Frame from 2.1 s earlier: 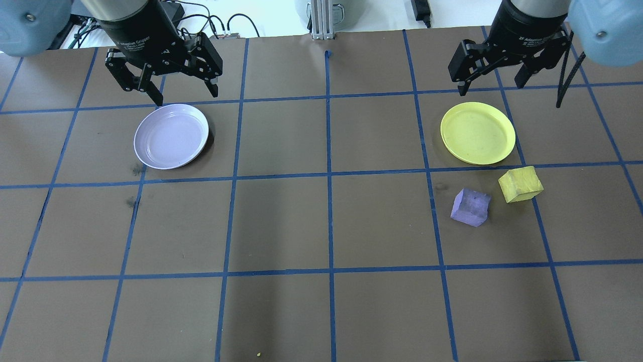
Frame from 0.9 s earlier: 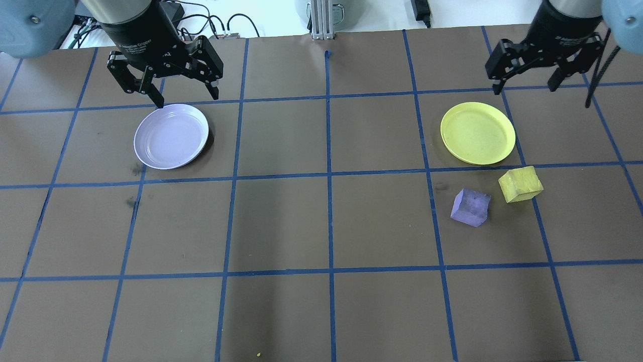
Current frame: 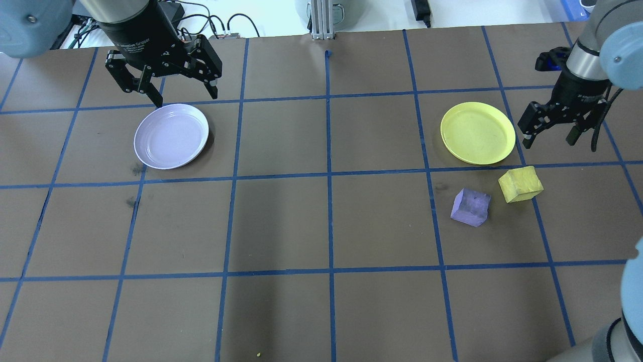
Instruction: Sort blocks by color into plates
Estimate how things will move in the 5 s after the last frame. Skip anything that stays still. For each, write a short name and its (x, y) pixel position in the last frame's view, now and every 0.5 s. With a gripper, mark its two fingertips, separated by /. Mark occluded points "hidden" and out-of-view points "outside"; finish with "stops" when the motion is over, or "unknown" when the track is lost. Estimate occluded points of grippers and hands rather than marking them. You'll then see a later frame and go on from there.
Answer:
yellow block: (520, 184) (520, 184) (520, 184) (520, 184) (520, 184) (520, 183) (519, 170) (512, 141) (495, 120) (488, 121) (474, 123)
robot's left gripper: (162, 103)/(214, 95) (162, 101)/(213, 93) (160, 101)/(212, 93) (160, 102)/(212, 94) (159, 102)/(211, 94) (158, 102)/(210, 94) (158, 102)/(209, 93) (157, 101)/(209, 93) (157, 94)/(209, 86) (158, 88)/(209, 80) (156, 88)/(208, 80)
robot's right gripper: (528, 146)/(570, 143) (516, 174)/(554, 171) (512, 178)/(549, 173) (506, 179)/(541, 173) (503, 184)/(536, 179) (519, 186)/(519, 186) (521, 174)/(521, 174) (513, 139)/(513, 139) (490, 120)/(498, 120) (475, 117)/(511, 116) (476, 116)/(516, 117)

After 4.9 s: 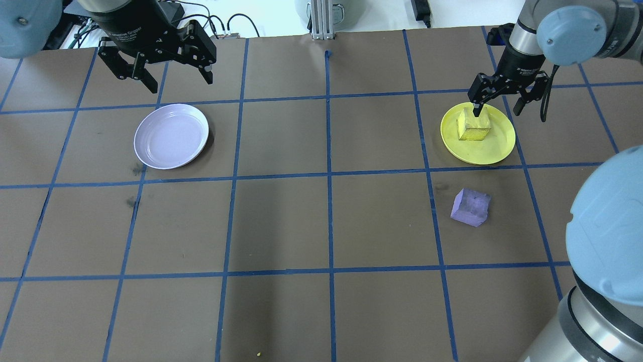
purple block: (470, 207) (470, 207) (470, 207) (470, 207) (470, 207) (472, 205) (461, 187) (439, 179) (358, 169) (297, 184) (279, 189)
robot's left gripper: (157, 88)/(209, 80) (149, 84)/(202, 76) (138, 82)/(192, 76) (137, 82)/(190, 77) (130, 82)/(183, 76) (128, 81)/(181, 75) (129, 83)/(182, 76) (128, 84)/(181, 78) (130, 89)/(183, 82) stops
robot's right gripper: (477, 115)/(514, 114) (470, 140)/(512, 147) (458, 182)/(499, 192) (456, 196)/(497, 206) (459, 208)/(494, 215) (472, 214)/(472, 214) (463, 194)/(463, 194) (391, 174)/(391, 174) (318, 178)/(318, 178) (266, 182)/(300, 196) (260, 196)/(296, 211)

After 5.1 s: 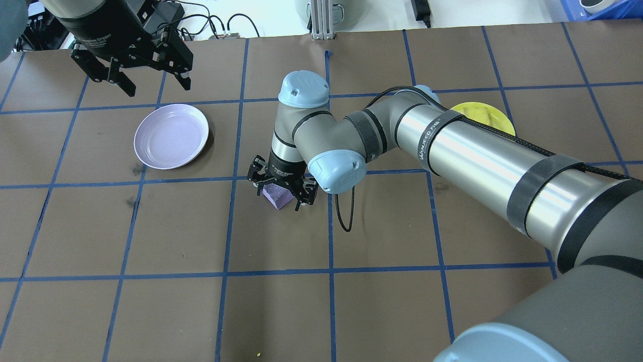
robot's left gripper: (134, 91)/(186, 85) (136, 91)/(188, 85) (151, 83)/(199, 72) (192, 102)/(231, 82) (228, 142)/(262, 125) (241, 166)/(273, 147) (254, 189)/(286, 170) (258, 199)/(291, 180) (261, 193)/(293, 175) (270, 195)/(288, 185) (273, 193)/(282, 189)
robot's right gripper: (261, 196)/(297, 211) (293, 154)/(332, 171) (378, 132)/(425, 134) (430, 112)/(479, 104) (449, 104)/(500, 97) stops

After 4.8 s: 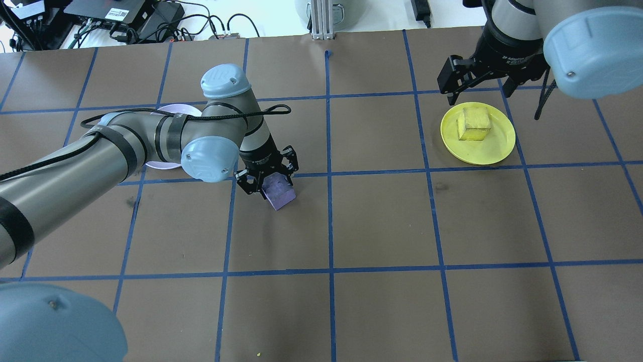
purple block: (278, 191) (271, 186) (245, 154) (194, 121) (172, 115) (167, 122) (161, 129) (161, 131) (163, 128) stops
robot's left gripper: (274, 194)/(284, 189) (270, 192)/(279, 189) (247, 159)/(258, 157) (180, 115)/(191, 115) (162, 112)/(172, 114) (163, 117)/(174, 119) (150, 130)/(168, 129) (141, 125)/(175, 122) (143, 113)/(178, 111) (125, 101)/(168, 99) (138, 105)/(192, 106)

